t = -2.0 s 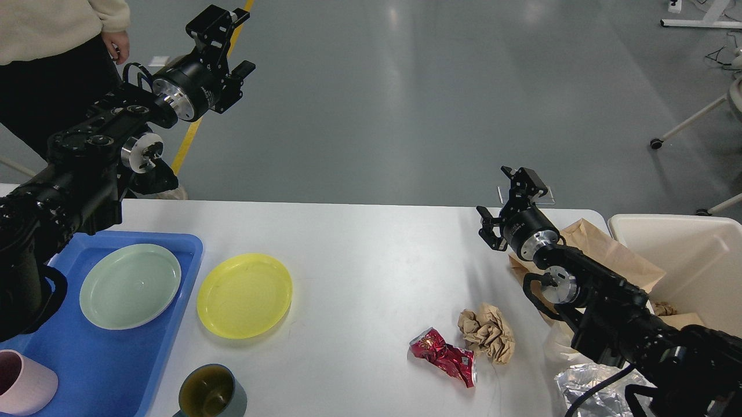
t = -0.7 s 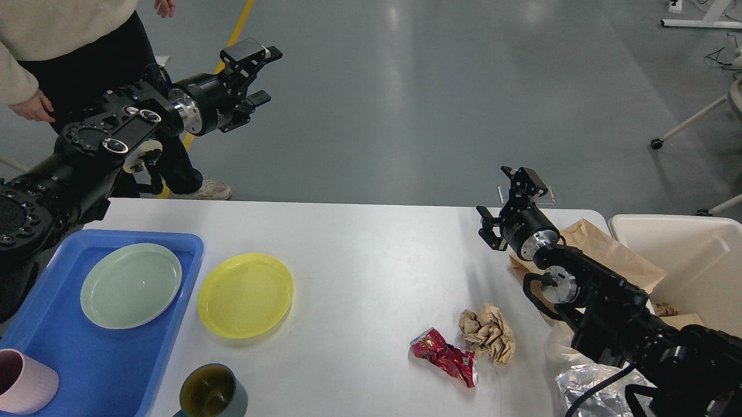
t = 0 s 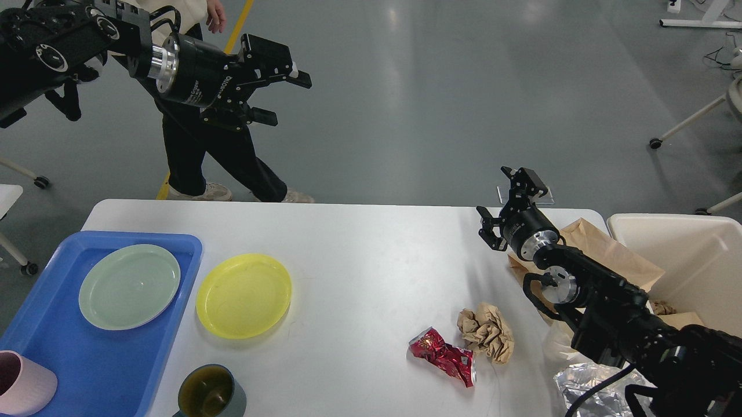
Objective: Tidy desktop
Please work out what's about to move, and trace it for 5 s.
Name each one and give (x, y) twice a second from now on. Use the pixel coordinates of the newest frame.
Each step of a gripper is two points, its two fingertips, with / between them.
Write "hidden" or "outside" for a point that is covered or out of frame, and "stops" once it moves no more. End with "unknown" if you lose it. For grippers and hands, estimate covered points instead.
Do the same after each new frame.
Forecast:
robot's left gripper: (310, 79)/(280, 114) (302, 133)/(261, 157) (310, 210)/(266, 230) (279, 297)/(233, 318) (270, 332)/(223, 355) (260, 352)/(211, 371) (260, 370)/(210, 390) (257, 373)/(207, 393) (256, 364)/(209, 382) (249, 377)/(222, 387) (237, 395)/(230, 397)

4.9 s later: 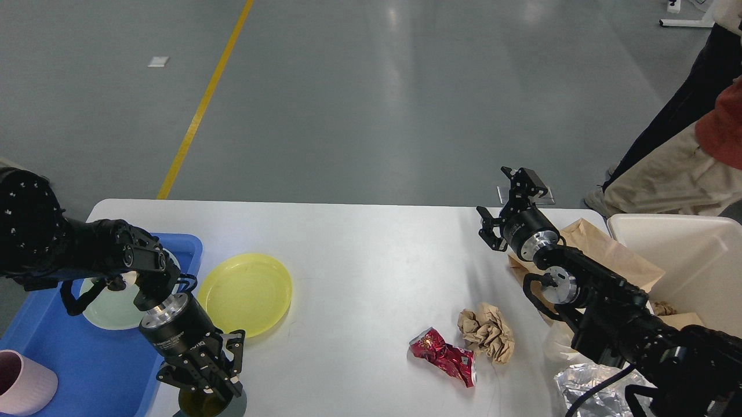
dark teal mug: (212, 398) (211, 402) (214, 397) (217, 381) (198, 360) (180, 328) (136, 327) (106, 358) (98, 378) (115, 367) (114, 367)
robot's left gripper: (239, 393)/(228, 397) (233, 395)/(233, 395) (233, 391)/(233, 391) (230, 365)/(230, 365) (220, 362)/(220, 362) (192, 310)/(192, 310) (149, 313)/(149, 313) (119, 341)/(119, 341) (104, 369)/(102, 370) (115, 364)/(80, 381) (128, 322)/(73, 350)

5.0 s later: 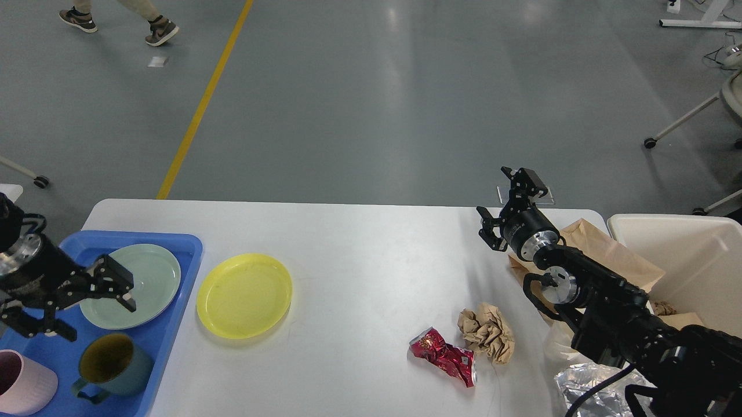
robot's left gripper: (129, 320)/(73, 347) (191, 240)/(139, 255) (208, 290)/(158, 303) (222, 301)/(177, 311) (222, 295)/(180, 311) (225, 296)/(187, 320) (219, 302)/(184, 331) (219, 297)/(185, 326) (223, 298)/(190, 327) (223, 306)/(193, 334) (222, 323)/(207, 337)

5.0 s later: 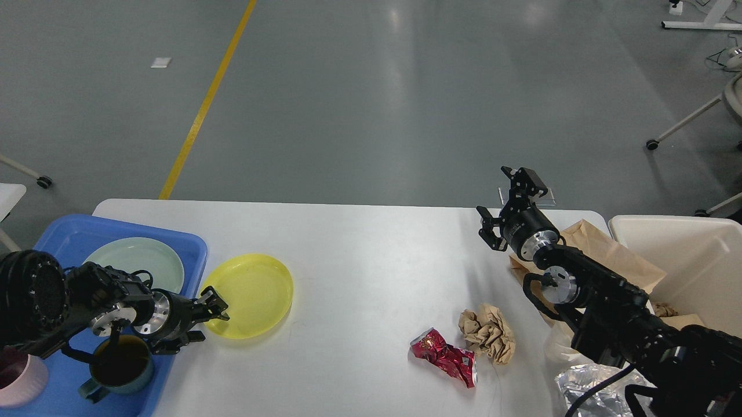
yellow plate: (246, 297) (245, 297) (243, 301) (268, 316) (254, 284) (158, 275) (122, 272) (103, 269) (104, 268) (124, 285) (130, 290)
pink cup: (14, 375) (25, 380) stops
robot's left gripper: (223, 323)/(207, 337) (228, 326)/(213, 340) (225, 341)/(225, 341) (227, 344)/(227, 344) (209, 310)/(209, 310) (95, 300)/(95, 300) (62, 306)/(62, 306) (54, 294)/(53, 294) (43, 290)/(41, 291) (82, 309)/(75, 313) (99, 301)/(50, 328)

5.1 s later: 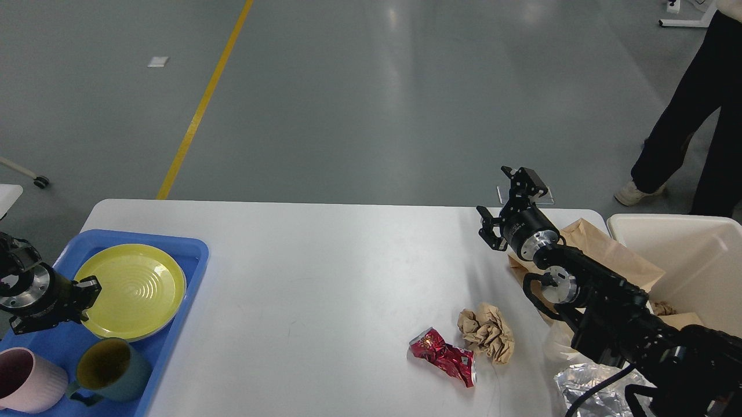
dark teal mug: (112, 371) (117, 387) stops
yellow plate: (130, 291) (143, 309) (146, 310) stops
pale green plate: (136, 292) (150, 310) hidden hidden hidden hidden hidden hidden hidden hidden hidden
robot's left gripper: (100, 304)/(50, 331) (111, 317)/(60, 347) (109, 316)/(58, 345) (102, 310)/(49, 339) (105, 285)/(51, 312) (145, 147)/(98, 175) outside/(120, 23) outside/(140, 30) outside/(227, 44) (225, 70)/(237, 118) (228, 160)/(251, 198)

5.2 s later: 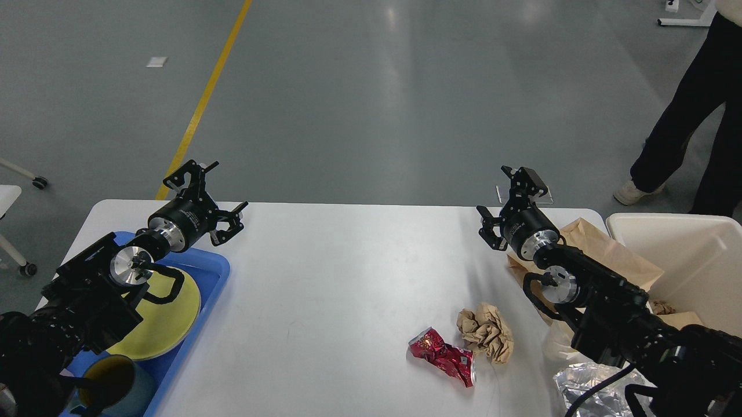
robot's right gripper: (501, 166)/(479, 202) (501, 166)/(479, 202) (501, 166)/(479, 202) (501, 166)/(479, 202) (501, 167)/(479, 203) (504, 147)/(480, 183) (580, 110)/(548, 147) (622, 88)/(606, 132) (673, 70)/(680, 114) outside/(718, 27) (659, 106)/(713, 124)

